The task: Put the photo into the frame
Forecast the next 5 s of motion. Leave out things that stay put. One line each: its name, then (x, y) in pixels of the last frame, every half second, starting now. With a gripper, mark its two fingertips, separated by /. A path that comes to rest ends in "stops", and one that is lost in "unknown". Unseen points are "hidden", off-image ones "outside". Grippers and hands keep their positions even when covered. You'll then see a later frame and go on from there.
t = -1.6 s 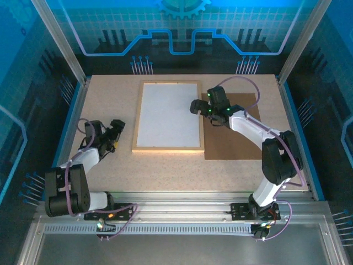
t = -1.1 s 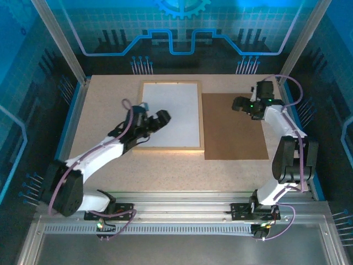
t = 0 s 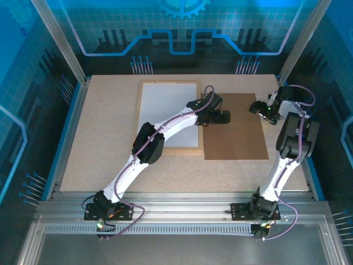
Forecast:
wooden picture frame with white insert: (169, 116) (164, 115) (160, 115) (157, 114) stops
brown backing board: (233, 126) (232, 126) (232, 126) (232, 126) (232, 127) (233, 126) (227, 125) (217, 125) (208, 125) (206, 126) (204, 126)
robot's left gripper: (208, 120)/(225, 120) (197, 119)/(214, 119) (198, 120)/(215, 120) (202, 122)/(218, 121) (202, 123)/(219, 121) (203, 120)/(220, 118) (198, 117)/(216, 115) (185, 119)/(202, 116) (177, 118)/(193, 113) (172, 112)/(189, 108) (176, 118)/(191, 112)
robot's right gripper: (251, 111)/(264, 119) (249, 113)/(261, 120) (248, 113)/(260, 120) (246, 113)/(258, 120) (246, 113)/(258, 120) (246, 113)/(258, 120) (241, 111)/(252, 118) (228, 112)/(240, 118) (223, 115)/(234, 121) stops

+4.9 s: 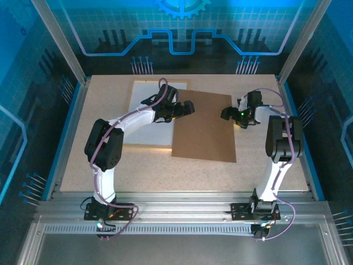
wooden picture frame with white insert: (157, 114) (157, 114) (157, 114) (157, 114) (157, 114) (157, 114) (157, 114) (157, 114) (157, 114) (168, 117) (181, 120)
brown backing board: (204, 126) (204, 126) (204, 126) (205, 125) (204, 124) (204, 121) (205, 111) (226, 91) (243, 90) (235, 92) (208, 95)
robot's left gripper: (176, 117)/(191, 111) (177, 121)/(192, 115) (177, 123)/(192, 117) (177, 123)/(192, 117) (177, 123)/(192, 118) (175, 123)/(190, 117) (158, 111)/(173, 105) (116, 98)/(130, 88) (125, 107)/(138, 97) (136, 114)/(149, 105) (143, 114)/(156, 105)
robot's right gripper: (221, 117)/(233, 123) (222, 117)/(233, 124) (223, 119)/(235, 126) (223, 119)/(234, 125) (222, 120)/(231, 126) (224, 119)/(225, 120) (225, 107)/(225, 107) (247, 91)/(247, 92) (261, 91)/(261, 92) (258, 93)/(258, 93) (229, 93)/(229, 94)

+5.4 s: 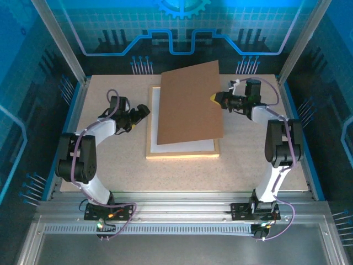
brown backing board: (190, 104) (186, 110) (185, 111) (184, 112) (183, 113) (182, 114) (181, 115) (180, 116) stops
robot's left gripper: (135, 124)/(147, 113) (134, 126)/(146, 114) (132, 127)/(144, 115) (132, 128)/(144, 116) (132, 129)/(143, 117) (132, 128)/(143, 117) (135, 129)/(146, 117) (142, 131)/(153, 120) (144, 132)/(155, 120) stops
robot's right gripper: (211, 99)/(211, 99) (205, 104)/(205, 104) (204, 104)/(204, 105) (202, 105)/(202, 106) (201, 106)/(201, 106) (202, 108)/(202, 108) (199, 108)/(200, 108) (198, 111)/(198, 112) (198, 111)/(198, 112) (198, 112)/(198, 113) (195, 115)/(199, 119)

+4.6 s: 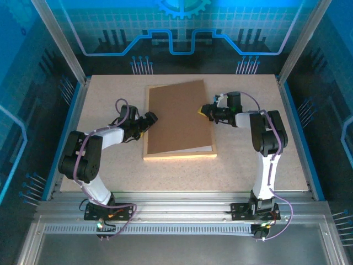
robot's left gripper: (144, 132)/(156, 120) (145, 132)/(157, 121) (146, 132)/(158, 121) (146, 132)/(158, 121) (146, 132)/(158, 121) (146, 132)/(158, 121) (147, 133)/(158, 122) (147, 133)/(159, 122) (147, 133)/(159, 122) (147, 133)/(158, 122) (138, 129)/(151, 118)
robot's right gripper: (198, 112)/(198, 113) (196, 115)/(199, 119) (197, 115)/(204, 119) (198, 115)/(206, 119) (198, 117)/(209, 120) (198, 117)/(210, 120) (196, 117)/(209, 118) (196, 116)/(210, 117) (195, 116)/(211, 116) (197, 115)/(214, 116) (214, 102)/(231, 105)

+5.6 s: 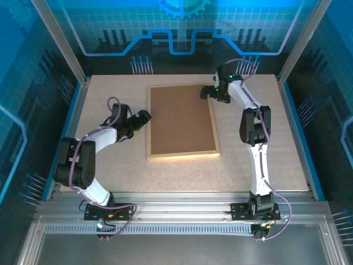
robot's left gripper: (137, 130)/(149, 118) (144, 132)/(155, 121) (145, 131)/(156, 120) (141, 128)/(153, 117) (133, 128)/(145, 116) (133, 127)/(145, 116) (152, 136)/(165, 127) (159, 144)/(173, 135) (157, 143)/(171, 134) (153, 142)/(168, 134) (153, 142)/(167, 134)
robot's right gripper: (203, 98)/(219, 101) (197, 101)/(212, 103) (184, 102)/(198, 102) (189, 110)/(204, 110) (188, 113)/(203, 112) (187, 115)/(202, 115) (197, 116)/(213, 116) (206, 139)/(223, 138) (205, 138)/(222, 137) (212, 138)/(228, 138) (211, 143)/(226, 143)

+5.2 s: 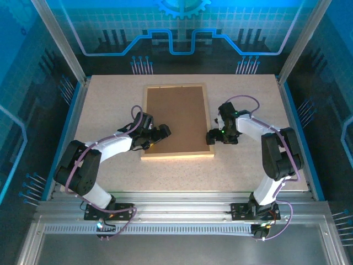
robot's left gripper: (153, 143)/(167, 134) (153, 143)/(167, 134) (136, 127)/(153, 120) (136, 136)/(147, 134) (142, 133)/(146, 132) stops
robot's right gripper: (210, 143)/(225, 143) (209, 145)/(224, 145) (210, 140)/(225, 140) (211, 140)/(226, 140) (212, 140)/(227, 140) (215, 140)/(230, 140) (211, 142)/(226, 142) (210, 143)/(225, 143) (206, 145)/(222, 144) (206, 136)/(222, 135) (211, 114)/(225, 115)

